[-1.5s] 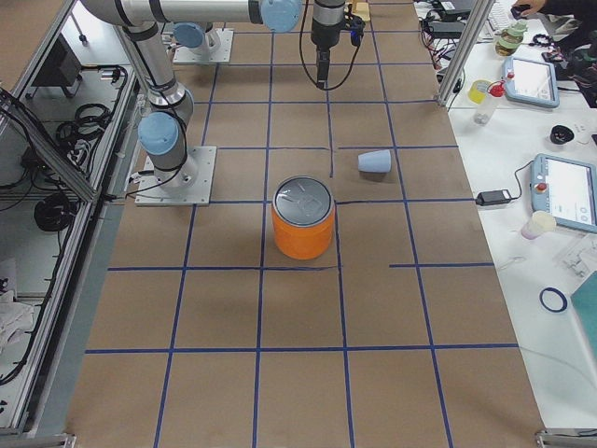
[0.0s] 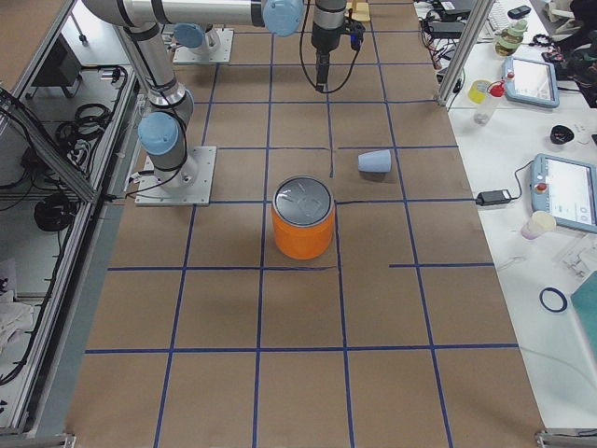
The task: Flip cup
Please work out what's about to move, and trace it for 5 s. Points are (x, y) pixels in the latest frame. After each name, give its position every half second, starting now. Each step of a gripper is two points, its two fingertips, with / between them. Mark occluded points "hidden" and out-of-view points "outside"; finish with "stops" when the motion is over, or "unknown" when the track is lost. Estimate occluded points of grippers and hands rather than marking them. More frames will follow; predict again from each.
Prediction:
light blue cup: (375, 161) (375, 161) (375, 161) (375, 161) (377, 159) (379, 155) (379, 145) (372, 110) (364, 87) (356, 80) (350, 79)
robot's right gripper: (320, 71)/(320, 90) (337, 86)/(337, 105) (351, 115)/(352, 133) (363, 139)/(362, 157) (373, 153)/(373, 171) (377, 158)/(377, 175) (384, 142)/(385, 158) (375, 103)/(387, 114) (359, 83)/(376, 86) (347, 77)/(364, 75) (340, 74)/(357, 72)

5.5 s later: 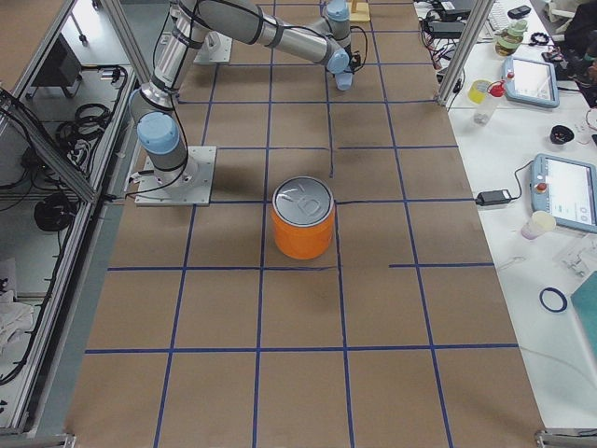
robot's left gripper: outside outside outside outside (342, 17)/(343, 16) (347, 43)/(349, 40) (344, 56)/(347, 51) (341, 63)/(345, 56) (340, 67)/(345, 60) (342, 67)/(343, 64) (345, 58)/(345, 58)
robot's right gripper: (334, 76)/(352, 74) (333, 71)/(353, 69) (336, 64)/(354, 70) (347, 76)/(356, 92) (342, 86)/(343, 104) (330, 77)/(328, 95) (326, 81)/(324, 99) (322, 88)/(320, 105) (321, 90)/(319, 107) (321, 91)/(319, 108) (317, 98)/(316, 114)

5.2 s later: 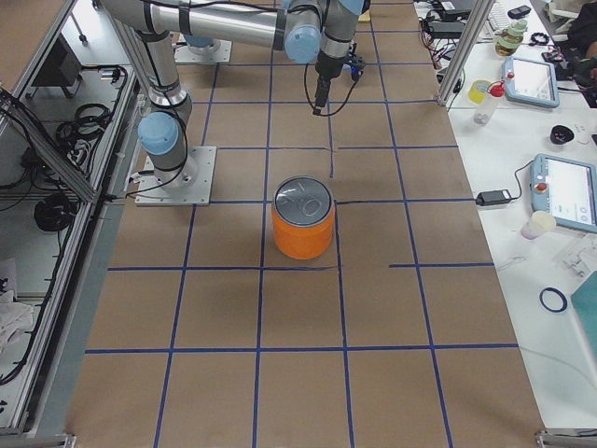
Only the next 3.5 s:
robot's left gripper: (349, 51)/(349, 51) (352, 39)/(353, 39) (344, 34)/(344, 34) (336, 35)/(336, 35) (334, 35)/(334, 40) (338, 19)/(338, 28) outside outside
robot's right gripper: (317, 99)/(316, 114) (322, 93)/(318, 109) (327, 76)/(323, 94) (326, 69)/(325, 88) (325, 69)/(324, 89) (323, 64)/(323, 83) (317, 57)/(317, 77) (316, 62)/(316, 81)

